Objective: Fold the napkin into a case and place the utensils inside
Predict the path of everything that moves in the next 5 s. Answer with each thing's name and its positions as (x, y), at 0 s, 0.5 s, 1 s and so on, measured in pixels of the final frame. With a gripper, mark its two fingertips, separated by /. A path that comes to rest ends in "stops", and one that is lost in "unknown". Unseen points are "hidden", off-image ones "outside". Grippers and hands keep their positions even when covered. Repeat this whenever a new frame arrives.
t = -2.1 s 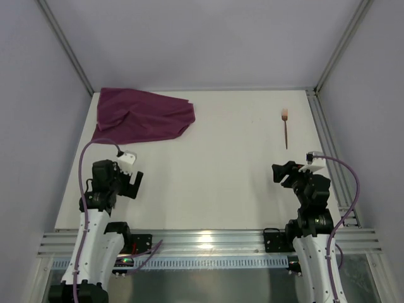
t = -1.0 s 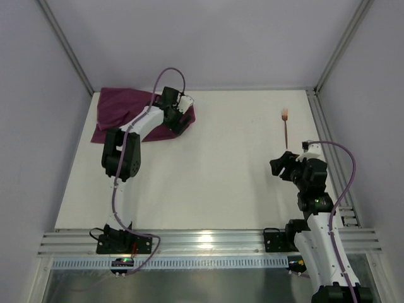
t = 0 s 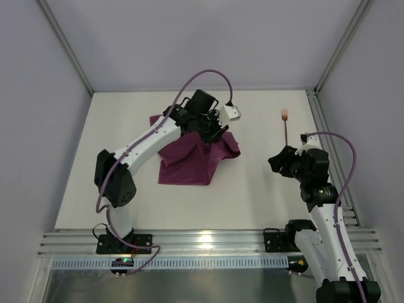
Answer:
purple cloth napkin: (192, 153) (201, 157) (201, 157) (201, 157) (202, 153) (206, 148) (208, 147) (202, 150) (204, 157) stops
robot's left gripper: (217, 138)/(219, 142) (199, 152)/(204, 163) (156, 181)/(157, 197) (156, 174)/(157, 185) (158, 172)/(158, 172) (158, 163)/(158, 163) (152, 158)/(152, 158) (146, 156)/(146, 156) stops
robot's right gripper: (269, 160)/(279, 162) (251, 175)/(260, 177) (246, 179)/(255, 180) (244, 178)/(254, 180) (243, 173)/(243, 173) (260, 146)/(260, 146) (229, 154)/(231, 154) (207, 150)/(220, 146) (230, 179)/(234, 178) (241, 182)/(255, 183) (245, 180)/(246, 180)

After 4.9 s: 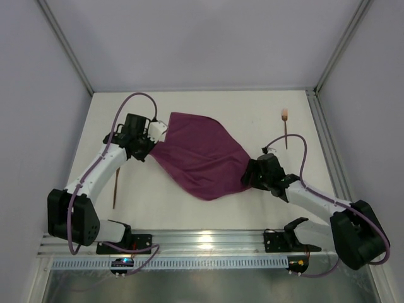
purple cloth napkin: (201, 157) (206, 150) (213, 165) (218, 179) (218, 179) (218, 179) (218, 179) (217, 178) (216, 177) (216, 175) (215, 151)
robot's left gripper: (144, 155)/(144, 155) (137, 138)/(137, 138) (141, 146)/(141, 146) (148, 166)/(148, 166) (148, 166)/(148, 166) (148, 166)/(148, 166) (148, 166)/(148, 166) (148, 166)/(148, 166) (148, 166)/(148, 166) (146, 156)/(146, 156) (125, 115)/(125, 115)
robot's right gripper: (242, 180)/(255, 183) (253, 151)/(253, 151) (249, 150)/(249, 150) (229, 164)/(239, 164) (239, 151)/(258, 150) (245, 188)/(248, 188) (235, 188)/(240, 188) (234, 188)/(240, 188) (239, 185)/(239, 185) (239, 165)/(239, 165) (272, 114)/(272, 114)

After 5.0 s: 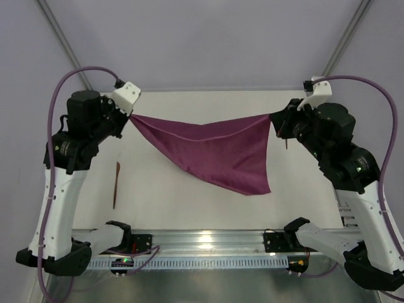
purple cloth napkin: (215, 150) (206, 148) (206, 107) (213, 78) (211, 129) (206, 158) (206, 150) (206, 143) (206, 138) stops
robot's left gripper: (125, 115)/(125, 115) (124, 103)/(124, 103) (126, 56)/(126, 56) (139, 75)/(139, 75) (145, 151)/(145, 151) (141, 192)/(141, 192) (149, 142)/(149, 142) (156, 118)/(156, 118) (158, 114)/(158, 114) stops
robot's right gripper: (272, 114)/(272, 114) (272, 104)/(272, 104) (269, 40)/(269, 40) (278, 58)/(278, 58) (265, 158)/(265, 158) (259, 179)/(259, 179) (262, 153)/(262, 153) (257, 128)/(257, 128) (260, 120)/(260, 120) stops

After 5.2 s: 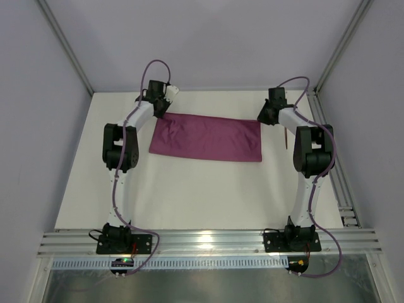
purple cloth napkin: (206, 138) (206, 137) (206, 137) (206, 137) (206, 139) (203, 151) (197, 168) (197, 171) stops
robot's left gripper: (160, 114)/(160, 114) (152, 108)/(164, 115) (146, 135)/(155, 139) (148, 148)/(154, 149) (152, 151)/(152, 151) (147, 169)/(147, 169) (137, 193)/(137, 193) (129, 189)/(136, 194) (136, 197)/(137, 197) (135, 200)/(136, 201) (135, 189)/(140, 193)
robot's right gripper: (260, 121)/(260, 121) (257, 113)/(269, 118) (253, 152)/(263, 156) (254, 160)/(260, 162) (256, 162)/(257, 162) (256, 170)/(256, 170) (253, 192)/(253, 192) (260, 181)/(268, 184) (248, 190)/(248, 190) (254, 193)/(254, 193) (257, 176)/(257, 176)

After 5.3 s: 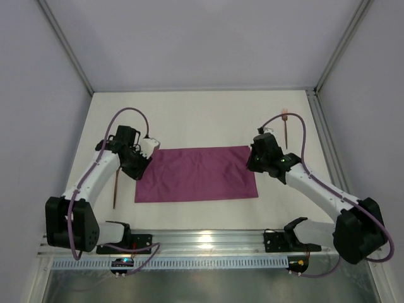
purple cloth napkin: (196, 174) (196, 174) (196, 174) (196, 174) (196, 175) (211, 174) (214, 173) (202, 174) (189, 174) (182, 174) (180, 174)
robot's left gripper: (138, 176)/(141, 178) (138, 184)/(140, 186) (136, 181)/(140, 183) (132, 179)/(136, 181) (132, 179)/(136, 181) (134, 176)/(139, 179) (149, 179)/(153, 182) (151, 179)/(154, 181) stops
robot's right gripper: (247, 165)/(247, 165) (246, 175)/(246, 175) (255, 167)/(261, 169) (248, 168)/(252, 169) (246, 169)/(246, 169) (264, 168)/(264, 168) (263, 160)/(263, 160) (206, 159)/(206, 159) (178, 167)/(178, 167) (168, 165)/(168, 165) (164, 167)/(164, 167)

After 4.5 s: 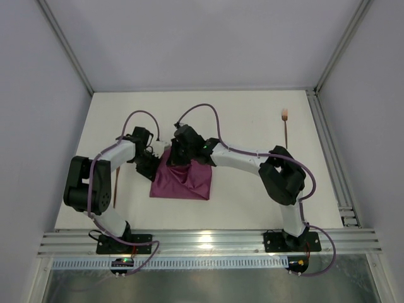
robot's left gripper: (154, 180)/(154, 180) (153, 180)/(154, 180) (153, 180)/(154, 180) (149, 179)/(151, 180) (144, 174)/(147, 175) (141, 173)/(145, 175) (146, 153)/(152, 154) (150, 155)/(153, 155) (152, 155)/(152, 155) (152, 149)/(152, 149) (149, 148)/(153, 148)
robot's right gripper: (167, 164)/(167, 164) (164, 168)/(164, 168) (162, 169)/(162, 169) (157, 168)/(167, 168) (169, 164)/(182, 163) (178, 171)/(183, 170) (181, 172)/(183, 172) (176, 173)/(178, 173) (177, 173)/(178, 173) (175, 171)/(175, 171) (173, 173)/(173, 173)

